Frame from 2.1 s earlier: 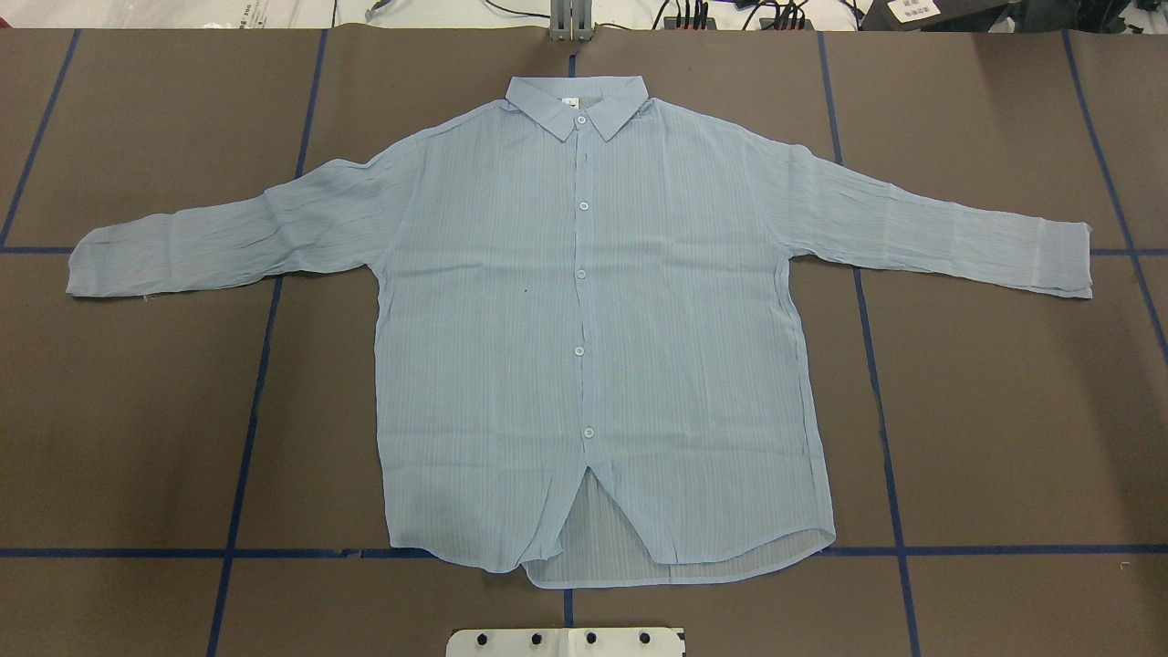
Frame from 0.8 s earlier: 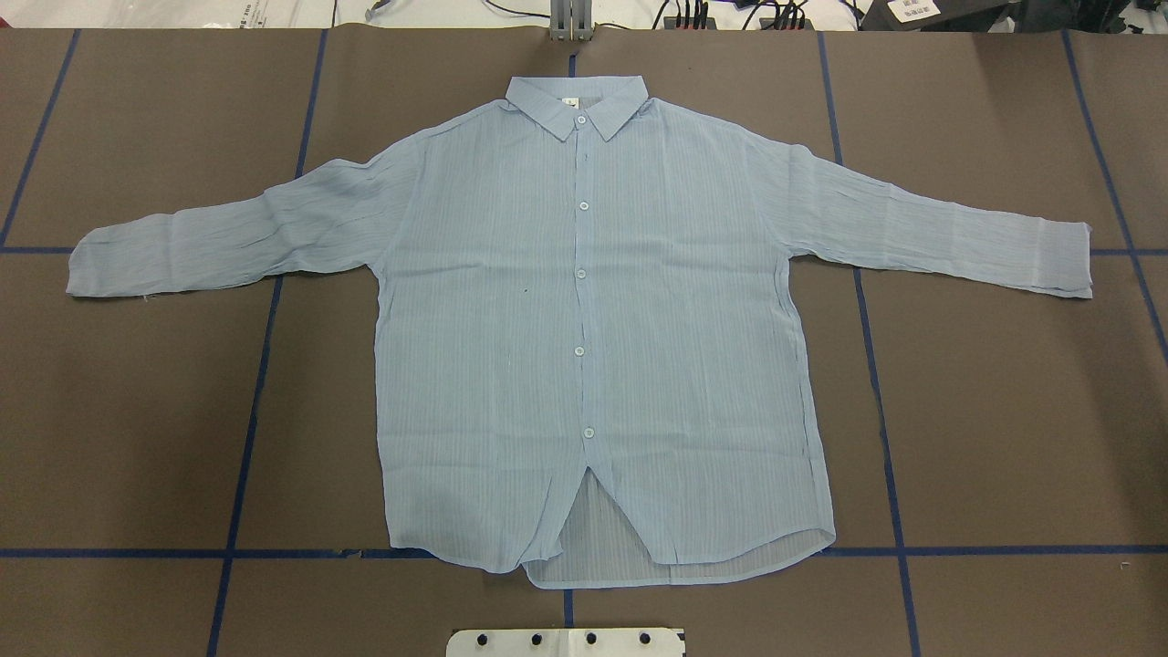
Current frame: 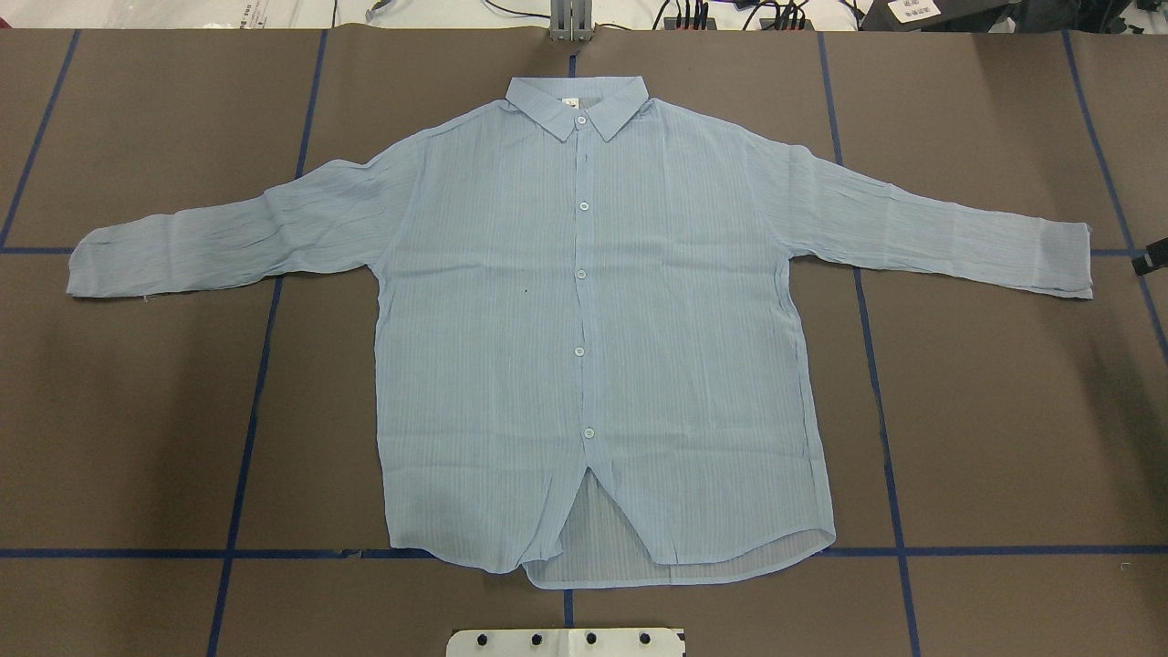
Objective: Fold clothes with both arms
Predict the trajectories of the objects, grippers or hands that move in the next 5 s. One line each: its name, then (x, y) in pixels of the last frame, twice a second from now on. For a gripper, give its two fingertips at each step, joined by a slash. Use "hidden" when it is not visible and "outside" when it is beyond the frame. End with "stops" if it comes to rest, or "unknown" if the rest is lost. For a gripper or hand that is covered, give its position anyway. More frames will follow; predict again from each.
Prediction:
light blue button-up shirt: (586, 323) (586, 323) (586, 323) (585, 323) (583, 322) (575, 322) (562, 323) (553, 324) stops
robot's right gripper: (1115, 264)/outside (1070, 279)/(1127, 271) (1073, 286)/(1105, 281) (1069, 281)/(1078, 279) (1049, 252)/(1051, 251) (970, 183)/(971, 183) (760, 134)/(761, 135) (588, 141)/(590, 141) (532, 181)/(534, 181) (455, 232)/(459, 232) (398, 276)/(447, 268)

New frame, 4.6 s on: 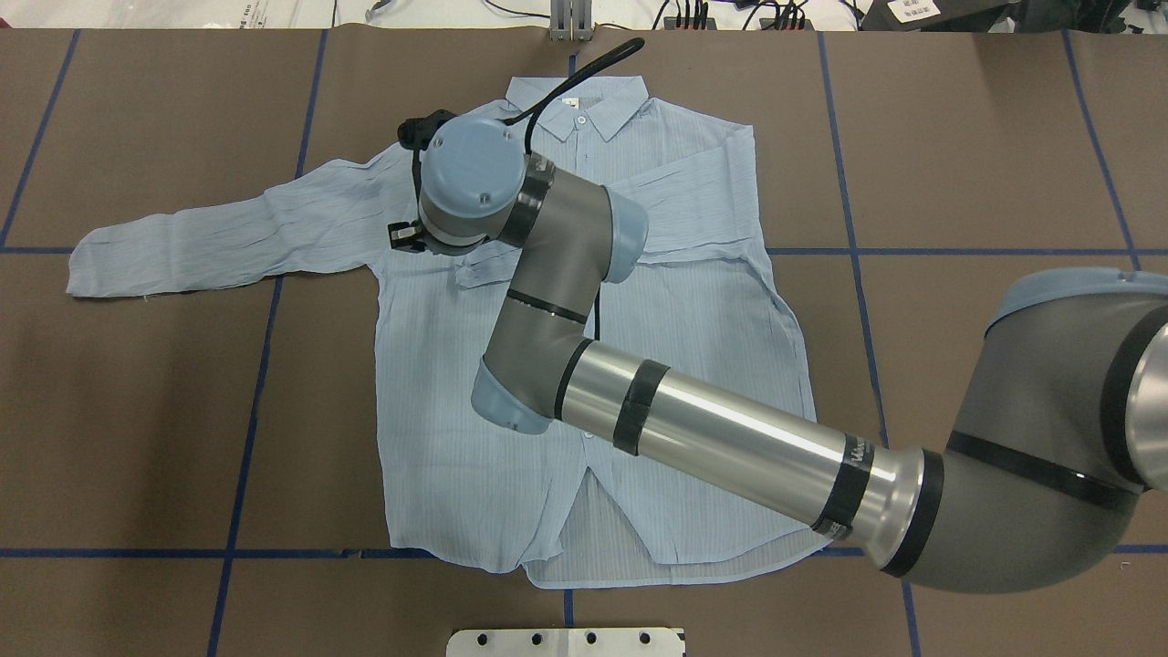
robot's left gripper: outside outside outside outside/(37, 230) (38, 235)/(91, 247) (58, 245)/(102, 256) (67, 249)/(97, 256) (76, 256)/(100, 262) (88, 257)/(95, 258) (97, 249)/(98, 250) (137, 206)/(138, 206)
robot's right gripper: (438, 247)/(448, 246) (390, 277)/(453, 266) (420, 236)/(490, 228) (518, 190)/(590, 185) (596, 173)/(667, 167) (618, 173)/(688, 167) (618, 173)/(689, 167) (621, 172)/(692, 165) (627, 175)/(697, 168) (637, 179)/(706, 172) (674, 178)/(743, 170)

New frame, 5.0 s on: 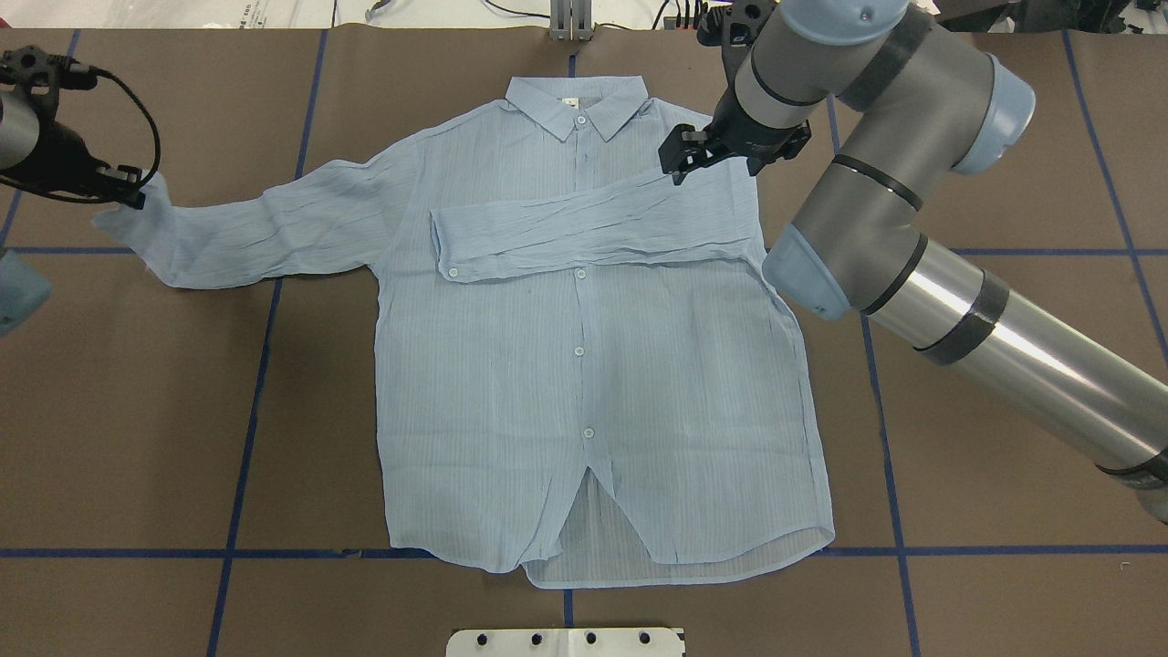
light blue button-up shirt: (551, 327) (567, 328) (578, 330) (589, 332) stops
robot's left gripper: (142, 201)/(143, 201) (262, 151)/(263, 150) (403, 106)/(405, 105) (500, 83)/(501, 82) (567, 134)/(568, 133) (630, 182)/(633, 181) (633, 197)/(671, 178) (584, 216)/(646, 185) (469, 259)/(538, 239) (373, 284)/(448, 271) (357, 295)/(434, 283)
robot's right gripper: (679, 177)/(748, 169) (790, 154)/(857, 141) (882, 149)/(946, 130) (898, 151)/(962, 131) (901, 152)/(966, 133) (905, 151)/(970, 132) (907, 150)/(971, 133) (887, 181)/(953, 169) (835, 294)/(902, 291) (793, 427)/(863, 424) (786, 497)/(852, 495)

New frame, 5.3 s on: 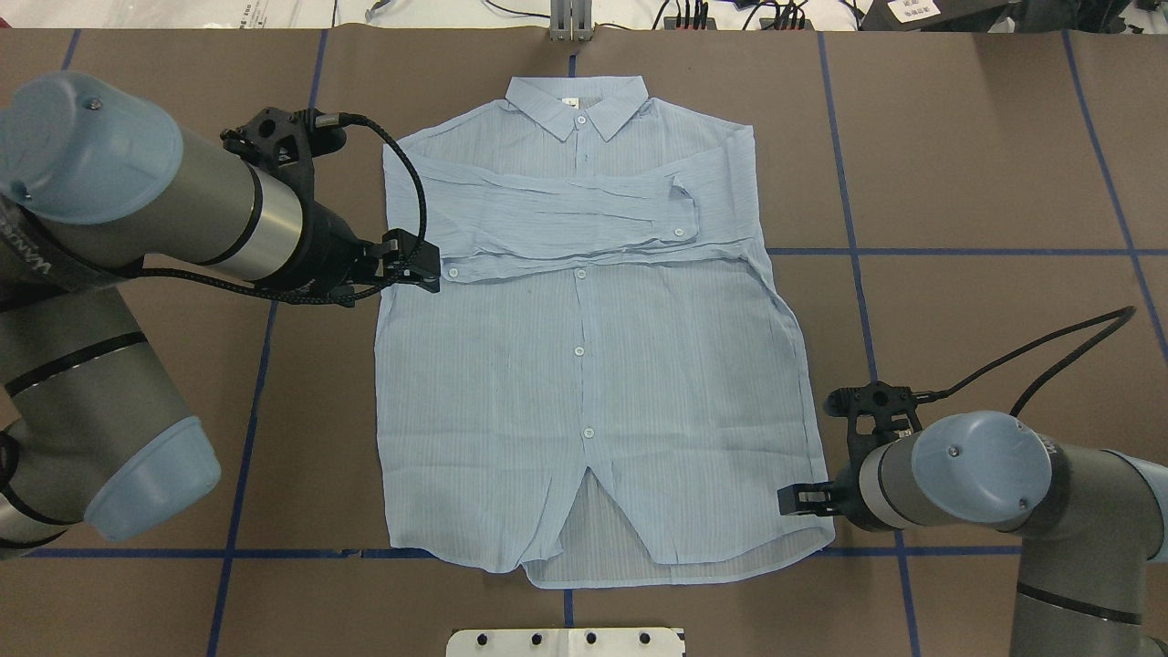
robot's left gripper: (357, 296)/(435, 283) (357, 292)/(434, 279) (356, 291)/(434, 278) (357, 309)/(434, 297) (373, 454)/(449, 440) (371, 518)/(444, 502) (369, 521)/(433, 507) (376, 531)/(432, 519) (386, 535)/(427, 527) (406, 534)/(415, 532) (415, 528)/(416, 528)
robot's right gripper: (795, 509)/(859, 506) (800, 523)/(854, 520) (816, 531)/(833, 530) (818, 530)/(818, 530) (808, 526)/(809, 526) (803, 519)/(803, 519) (803, 514)/(804, 514) (807, 509)/(808, 509) (810, 506)/(810, 506) (813, 502)/(813, 502) (815, 493)/(816, 493)

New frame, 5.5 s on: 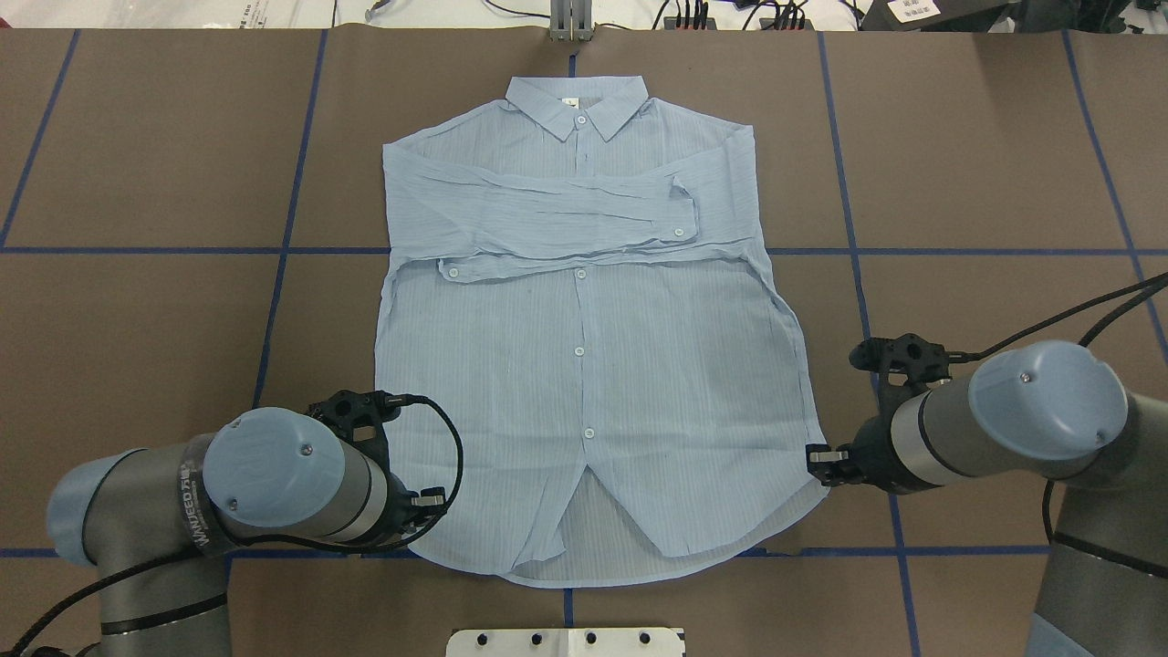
light blue button-up shirt: (595, 336) (595, 326) (595, 304) (592, 278) (585, 245) (580, 231) (575, 218) stops
robot's left gripper: (406, 513)/(407, 513) (401, 493)/(403, 493) (404, 484)/(405, 484) (399, 417)/(401, 417) (401, 296)/(403, 295) (356, 194)/(358, 194) (373, 161)/(374, 160) (399, 148)/(400, 147) (395, 150)/(412, 142) (364, 155)/(421, 130) (358, 155)/(419, 128)
robot's right gripper: (834, 461)/(834, 461) (848, 437)/(848, 437) (868, 404)/(868, 404) (849, 349)/(850, 349) (824, 248)/(825, 248) (799, 146)/(799, 146) (771, 116)/(771, 116) (777, 123)/(777, 123) (770, 124)/(772, 125) (747, 130)/(798, 149) (743, 216)/(801, 231)

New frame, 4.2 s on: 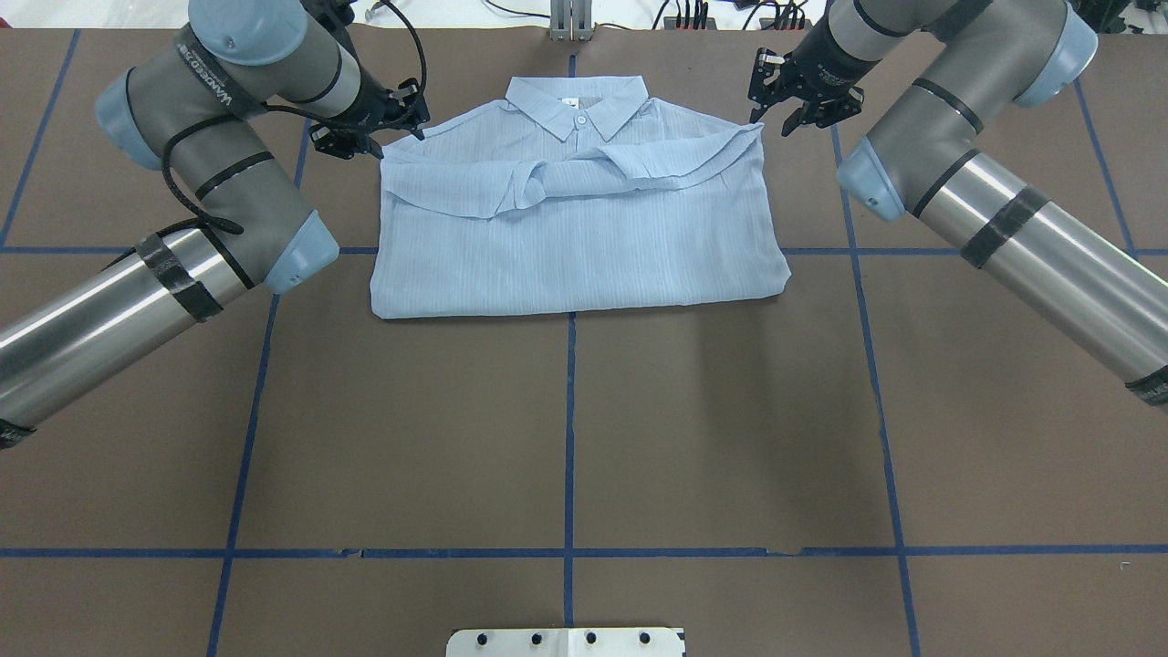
light blue button-up shirt: (579, 210) (579, 210) (579, 210) (579, 210) (579, 210) (581, 211) (649, 255) (708, 320) (739, 388) (770, 456) (777, 471)
robot's left gripper: (384, 152)/(417, 137) (360, 155)/(421, 127) (358, 155)/(419, 128) (356, 156)/(417, 128) (350, 160)/(411, 132) (352, 158)/(413, 130) (352, 155)/(414, 126) (350, 160)/(414, 129) (356, 187)/(420, 155) (409, 257)/(474, 230) (494, 354)/(558, 328)
robot's right gripper: (755, 120)/(782, 130) (744, 159)/(802, 178) (742, 236)/(800, 250) (752, 261)/(794, 270) (753, 272)/(789, 279) (777, 284)/(778, 284) (855, 339)/(855, 339) (926, 507)/(927, 507) outside (801, 595)/(851, 583) (809, 433)/(869, 433)

